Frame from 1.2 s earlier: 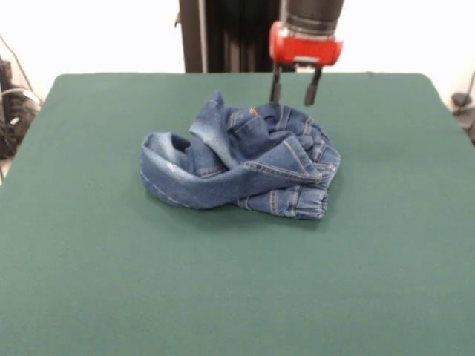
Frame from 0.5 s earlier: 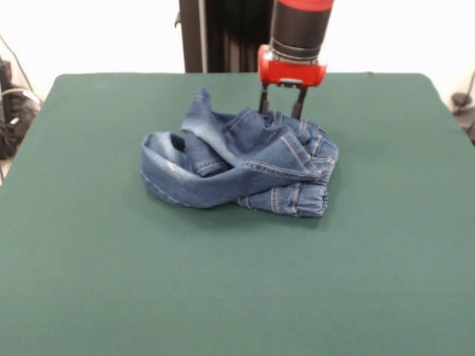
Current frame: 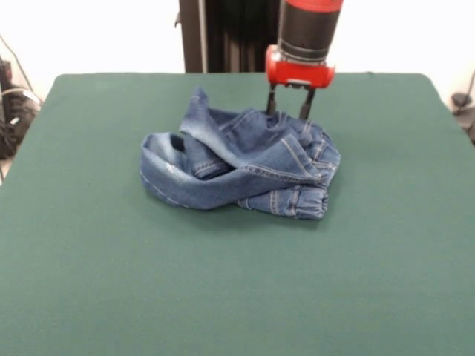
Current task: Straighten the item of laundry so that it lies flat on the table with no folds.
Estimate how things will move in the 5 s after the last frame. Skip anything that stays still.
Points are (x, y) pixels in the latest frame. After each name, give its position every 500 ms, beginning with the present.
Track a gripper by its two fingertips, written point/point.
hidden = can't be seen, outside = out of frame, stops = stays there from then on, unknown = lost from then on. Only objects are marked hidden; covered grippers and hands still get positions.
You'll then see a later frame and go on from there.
gripper: (303, 120)/(278, 117) (340, 99)/(315, 96) (339, 110)/(313, 104) (301, 123)/(274, 114) (296, 138)/(268, 128) (279, 155)/(250, 145) (289, 163)/(259, 156) (311, 166)/(280, 161) (324, 141)/(296, 134) (312, 145)/(285, 136) (255, 161)/(230, 150)

